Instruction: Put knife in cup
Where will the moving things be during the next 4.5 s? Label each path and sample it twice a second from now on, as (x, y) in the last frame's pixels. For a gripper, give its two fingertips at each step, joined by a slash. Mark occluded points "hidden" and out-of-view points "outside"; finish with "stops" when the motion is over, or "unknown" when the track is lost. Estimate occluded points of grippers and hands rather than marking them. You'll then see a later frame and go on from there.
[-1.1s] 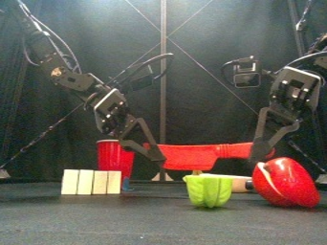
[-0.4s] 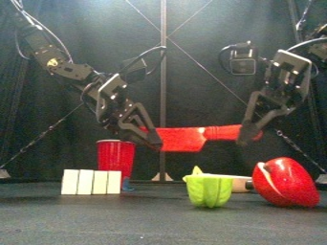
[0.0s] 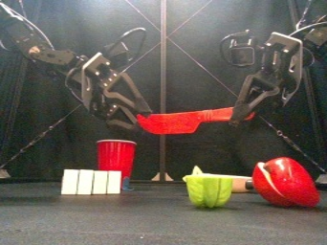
red plastic knife: (191, 120) (176, 93) (197, 102) (187, 92) (173, 91) (156, 102) (138, 112) (133, 122) (129, 128) (130, 132)
left gripper: (151, 113)/(143, 129) (110, 79)/(112, 103) (84, 62)/(89, 88) (82, 63)/(87, 89) (80, 64)/(85, 90) (77, 66)/(83, 92) (75, 68)/(81, 94) (73, 69)/(81, 96) (72, 71)/(80, 97) (72, 73)/(80, 98)
right gripper: (232, 124)/(236, 122) (206, 94)/(210, 92) (217, 100)/(222, 98) (212, 84)/(216, 83) (201, 78)/(205, 76) (182, 84)/(186, 83) (163, 91)/(167, 89) (159, 101)/(162, 98) (152, 107)/(156, 104) (152, 111)/(156, 109)

